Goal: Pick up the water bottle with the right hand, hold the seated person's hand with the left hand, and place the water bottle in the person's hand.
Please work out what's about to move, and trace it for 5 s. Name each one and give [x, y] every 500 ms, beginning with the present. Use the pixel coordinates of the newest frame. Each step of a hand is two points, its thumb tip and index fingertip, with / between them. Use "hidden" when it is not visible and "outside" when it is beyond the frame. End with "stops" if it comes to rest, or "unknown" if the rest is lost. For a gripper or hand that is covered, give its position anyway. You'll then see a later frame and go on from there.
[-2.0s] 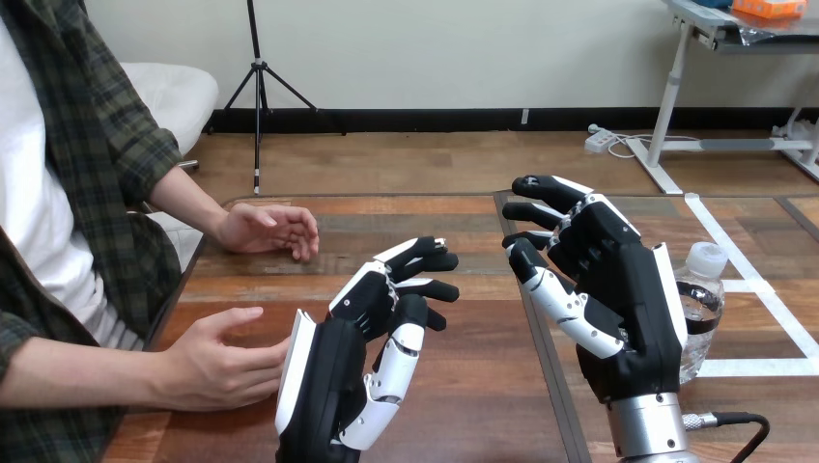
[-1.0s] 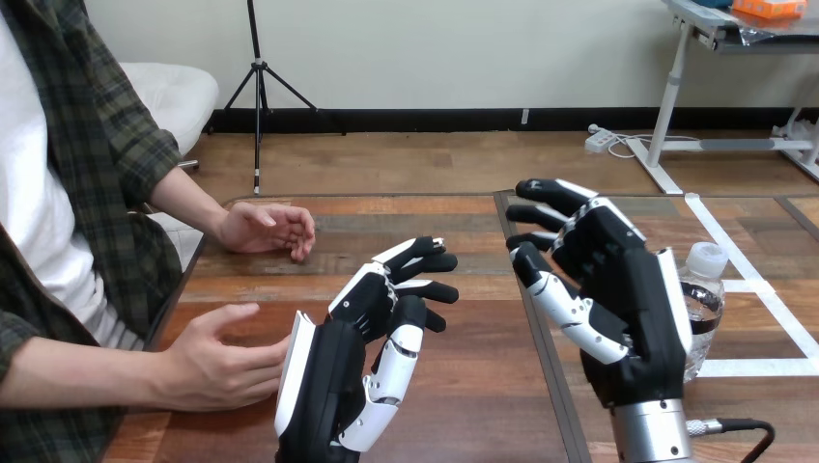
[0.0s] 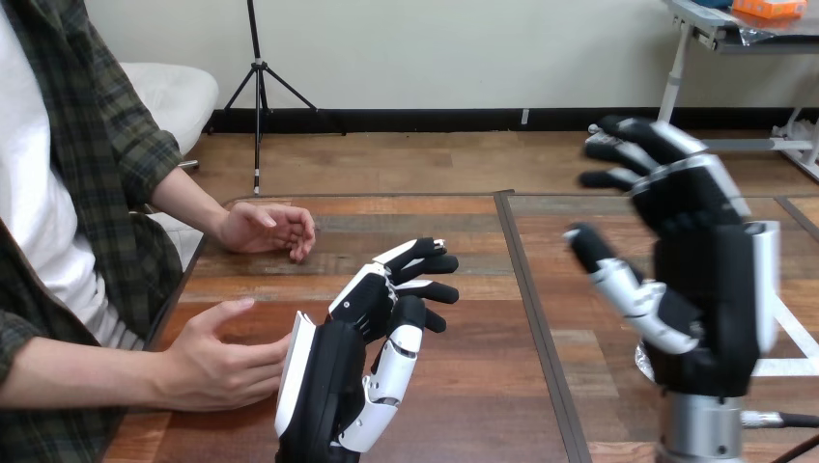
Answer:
right robot hand: [575, 230]/[599, 124] [640, 208]/[675, 106] [694, 196]/[742, 100] [709, 195]/[772, 104] [698, 209]/[765, 128] [687, 223]/[759, 151] [674, 235]/[746, 171] [664, 243]/[733, 186] [651, 252]/[719, 197] [642, 258]/[711, 202] [637, 261]/[709, 205]

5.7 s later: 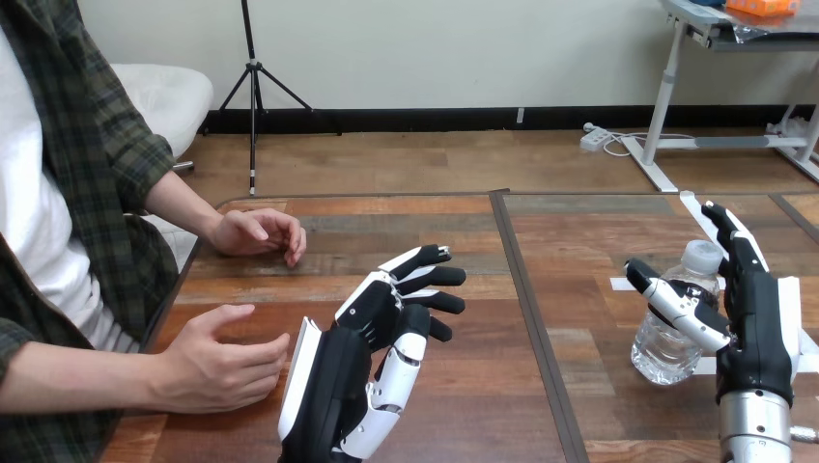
clear plastic water bottle: [678, 317] [678, 317] [678, 317] [678, 317] [677, 317] [674, 317] [670, 315] [664, 313] stops
right robot hand: [631, 266]/[708, 208] [632, 268]/[709, 213] [635, 270]/[712, 218] [639, 271]/[715, 222] [631, 278]/[712, 226] [621, 283]/[707, 229] [614, 283]/[703, 229] [606, 284]/[694, 229] [596, 287]/[682, 229] [605, 287]/[682, 238] [616, 286]/[677, 253]

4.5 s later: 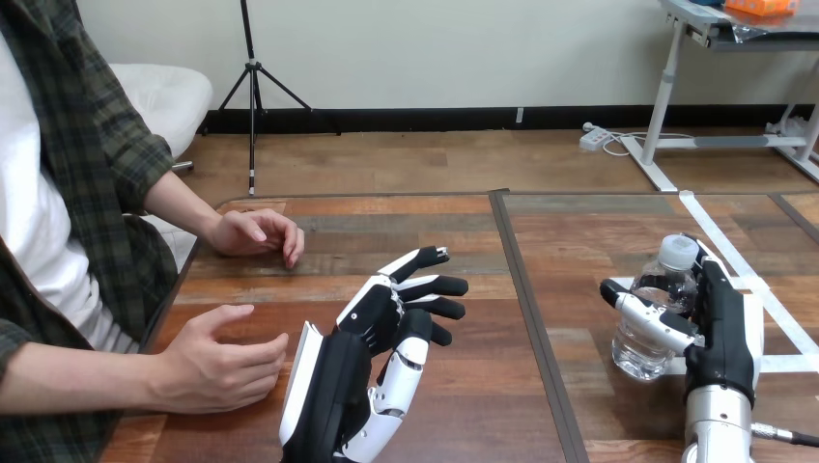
clear plastic water bottle: [657, 312] [661, 310] [665, 309] [663, 309] [658, 308] [655, 308] [653, 305] [654, 289] [651, 262] [640, 239] [624, 223]
left robot hand: [418, 312]/[445, 251] [418, 311]/[444, 250] [416, 311]/[443, 249] [415, 311]/[443, 250] [415, 310]/[443, 251] [414, 310]/[444, 252] [413, 310]/[444, 252] [413, 310]/[444, 253] [411, 310]/[443, 253] [405, 308]/[435, 251] [395, 304]/[423, 248]
right robot hand: [605, 287]/[682, 238] [616, 286]/[677, 253] [624, 283]/[666, 266] [621, 281]/[656, 270] [616, 280]/[650, 270] [614, 279]/[646, 270] [613, 276]/[644, 267] [612, 263]/[644, 253] [609, 240]/[643, 228] [597, 221]/[632, 202] [579, 206]/[618, 178]

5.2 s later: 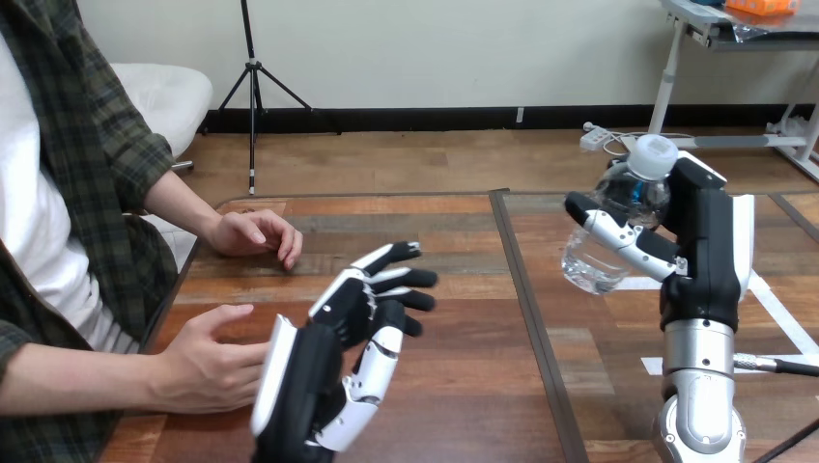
clear plastic water bottle: [618, 216] [598, 216] [571, 217] [548, 231] [540, 241] [532, 251] [527, 258] [525, 259] stops
left robot hand: [392, 303]/[418, 247] [366, 295]/[375, 224] [337, 294]/[320, 205] [314, 353]/[276, 230] [250, 394]/[230, 273] [187, 435]/[183, 315] [149, 460]/[154, 347] [151, 460]/[155, 357] [155, 460]/[157, 354] [164, 460]/[161, 348] [180, 459]/[170, 343]
right robot hand: [572, 201]/[612, 169] [550, 203]/[587, 165] [525, 207]/[555, 166] [502, 225]/[531, 180] [495, 233]/[523, 190] [488, 241]/[514, 199] [483, 246]/[508, 205] [481, 248]/[505, 206] [479, 250]/[502, 208] stops

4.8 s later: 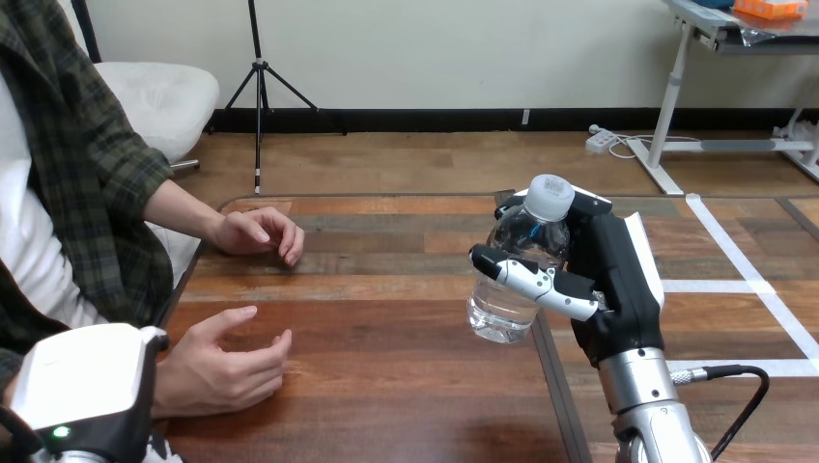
left robot hand: [177, 459]/[166, 342] [184, 459]/[175, 345] [190, 453]/[178, 335] [191, 441]/[179, 324] [189, 434]/[176, 320] [189, 427]/[173, 318] [191, 422]/[173, 315] [194, 422]/[176, 315] [196, 422]/[181, 319] [199, 423]/[186, 322] [202, 424]/[190, 324]
human hand on the left: [256, 310]/[289, 331] [257, 310]/[290, 331] [263, 311]/[294, 332] [267, 313]/[296, 335] [270, 315]/[299, 336] [273, 314]/[301, 334] [276, 307]/[303, 324] [279, 302]/[306, 317] stops

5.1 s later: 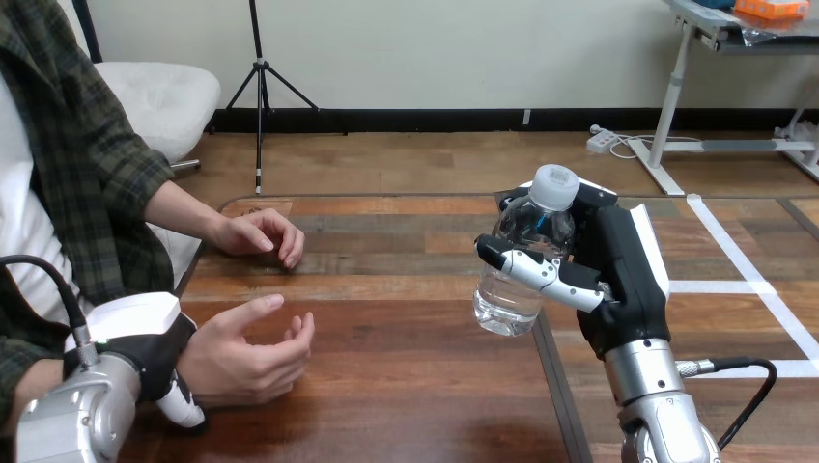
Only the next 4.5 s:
clear plastic water bottle: [525, 253] [526, 253] [529, 249] [533, 245] stops
left robot hand: [202, 425]/[191, 325] [210, 421]/[196, 326] [225, 419]/[212, 327] [243, 416]/[231, 329] [265, 414]/[252, 327] [278, 408]/[261, 327] [282, 400]/[261, 324] [288, 390]/[265, 315] [294, 379]/[270, 307] [302, 375]/[275, 301]
right robot hand: [481, 243]/[502, 201] [482, 243]/[503, 201] [485, 240]/[506, 198] [487, 236]/[510, 195] stops
human hand on the left: [283, 299]/[310, 315] [284, 302]/[313, 316] [289, 309]/[320, 317] [295, 317]/[329, 319] [305, 324]/[339, 320] [306, 322]/[344, 315] [303, 318]/[342, 310] [306, 310]/[344, 299] [310, 299]/[347, 287] [322, 293]/[353, 281]

